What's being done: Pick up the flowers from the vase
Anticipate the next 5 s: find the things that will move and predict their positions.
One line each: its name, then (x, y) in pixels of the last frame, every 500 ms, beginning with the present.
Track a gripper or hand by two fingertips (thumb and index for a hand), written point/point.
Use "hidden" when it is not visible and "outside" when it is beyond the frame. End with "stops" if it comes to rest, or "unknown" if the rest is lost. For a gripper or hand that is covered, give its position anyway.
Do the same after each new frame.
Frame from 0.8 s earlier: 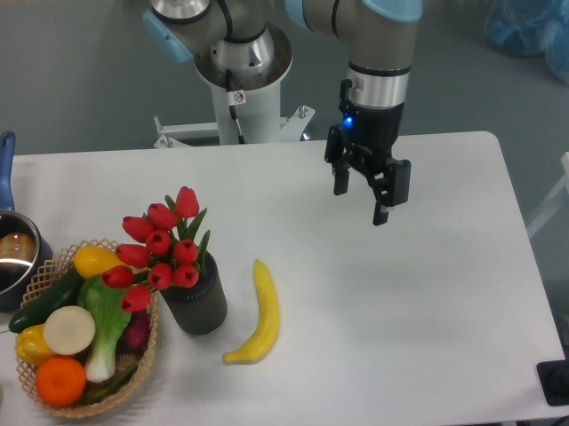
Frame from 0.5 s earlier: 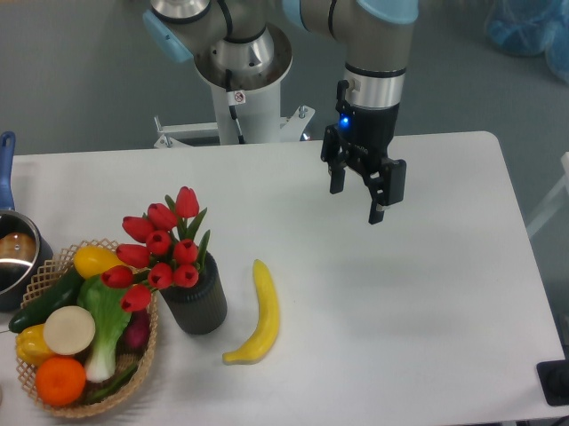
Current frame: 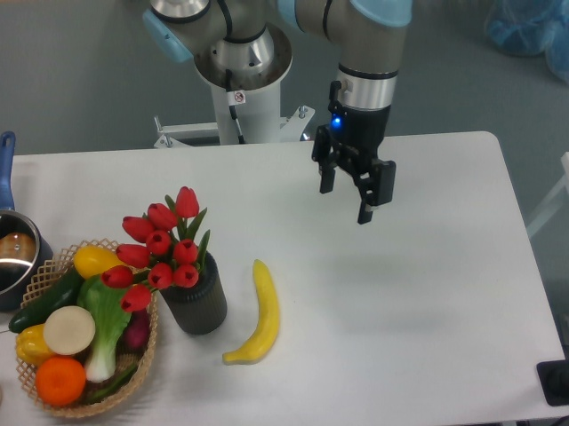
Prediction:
gripper: (363, 222)/(328, 194) (326, 225)/(284, 197) (274, 226)/(238, 194) (233, 227)/(197, 191) (223, 233)/(187, 194) (232, 255)/(196, 215) (232, 267)/(197, 226) (213, 278)/(182, 235) (199, 283)/(170, 238) (192, 288)/(164, 242) (184, 286)/(162, 249)

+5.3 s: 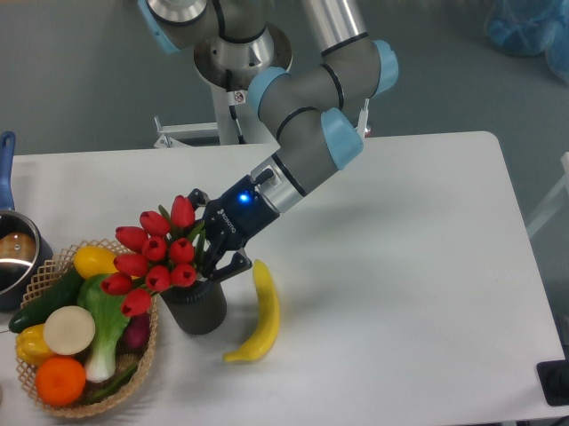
red tulip bouquet: (162, 258) (161, 264) (165, 256) (169, 234) (165, 214) (161, 199) (167, 184) (182, 170) (206, 167) (230, 164) (243, 162)
human hand: outside outside outside outside outside outside outside (160, 424)/(175, 422) (188, 424)/(205, 414) (216, 424)/(236, 406) (231, 424)/(252, 402)
gripper: (181, 283)/(163, 253) (176, 278)/(165, 259) (179, 272)/(166, 252) (184, 255)/(170, 234) (177, 234)/(162, 212) (171, 223)/(156, 199) (184, 208)/(167, 184) (192, 194)/(174, 168) (196, 179)/(178, 152) (223, 177)/(203, 151) (269, 199)/(248, 173)

